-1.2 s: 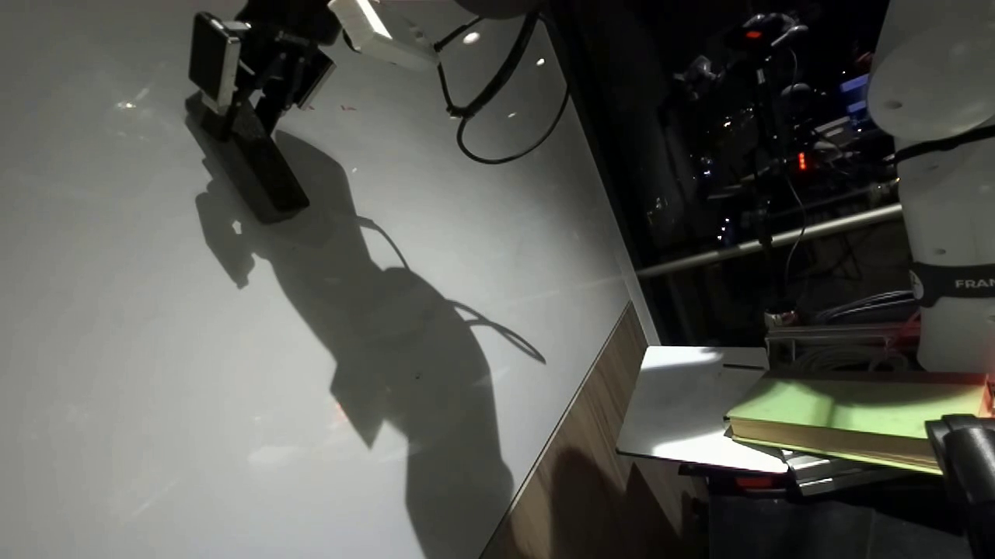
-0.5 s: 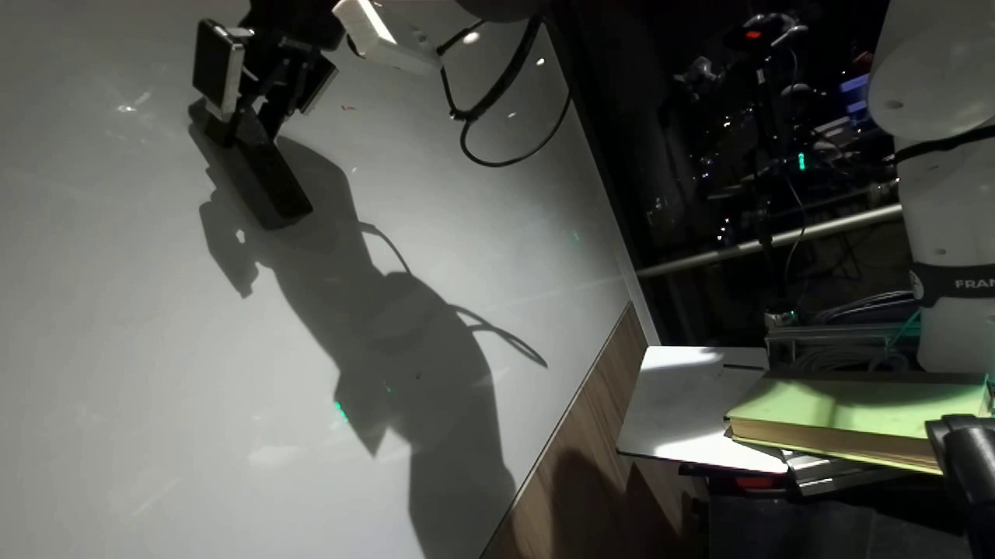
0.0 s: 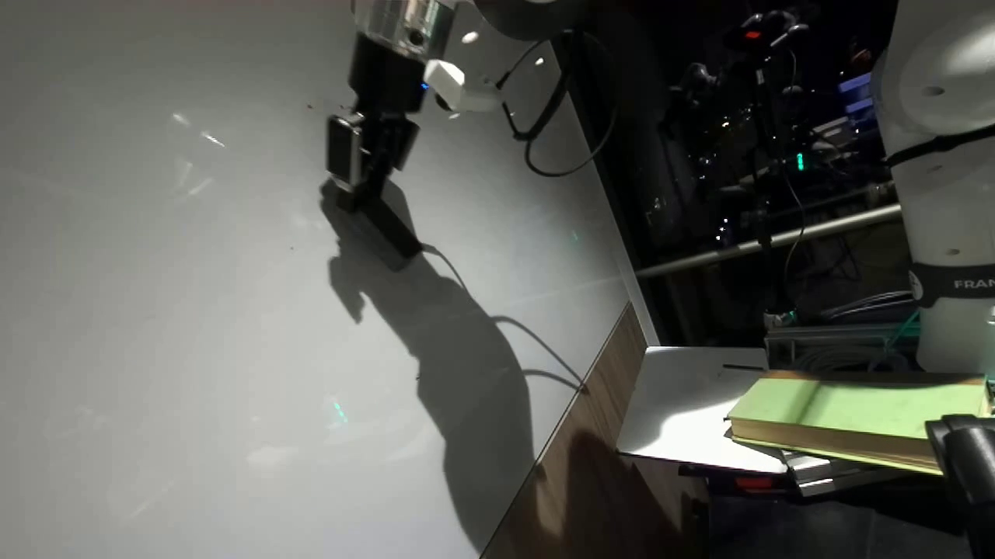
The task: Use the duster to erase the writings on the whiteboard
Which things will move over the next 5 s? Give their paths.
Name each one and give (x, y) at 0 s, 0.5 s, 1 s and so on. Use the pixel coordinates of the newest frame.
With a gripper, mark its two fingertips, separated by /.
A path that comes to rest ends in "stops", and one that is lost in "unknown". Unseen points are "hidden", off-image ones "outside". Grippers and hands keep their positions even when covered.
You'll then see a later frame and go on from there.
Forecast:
black duster: (375, 224) (531, 245) (565, 251) (581, 251) (475, 204) (438, 197) (409, 123) (387, 112) (339, 130) (293, 140) (312, 145)
gripper: (371, 199)/(348, 208) (522, 230)/(514, 240) (611, 238)/(611, 245) (568, 240)/(565, 246) (456, 187)/(446, 191) (434, 180)/(424, 187) (407, 104)/(394, 107) (388, 94)/(372, 95) (338, 113)/(315, 113) (295, 120)/(268, 120) (312, 125)/(288, 129)

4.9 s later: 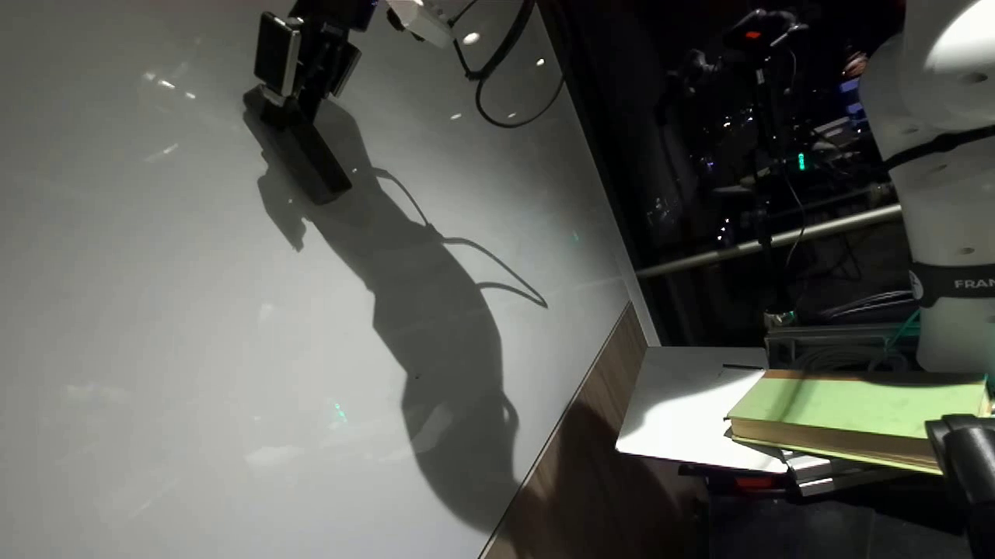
black duster: (298, 144) (349, 146) (398, 149) (500, 226) (592, 298) (622, 328) (644, 348) (660, 361) (676, 374) (682, 379) (682, 379)
gripper: (302, 124)/(277, 127) (349, 123)/(328, 129) (398, 129)/(381, 136) (501, 223)/(492, 235) (578, 278)/(575, 293) (603, 308)/(603, 324) (635, 342)/(637, 360) (652, 361)/(656, 381) (663, 369)/(669, 398) (636, 357)/(638, 389) (609, 348)/(606, 376)

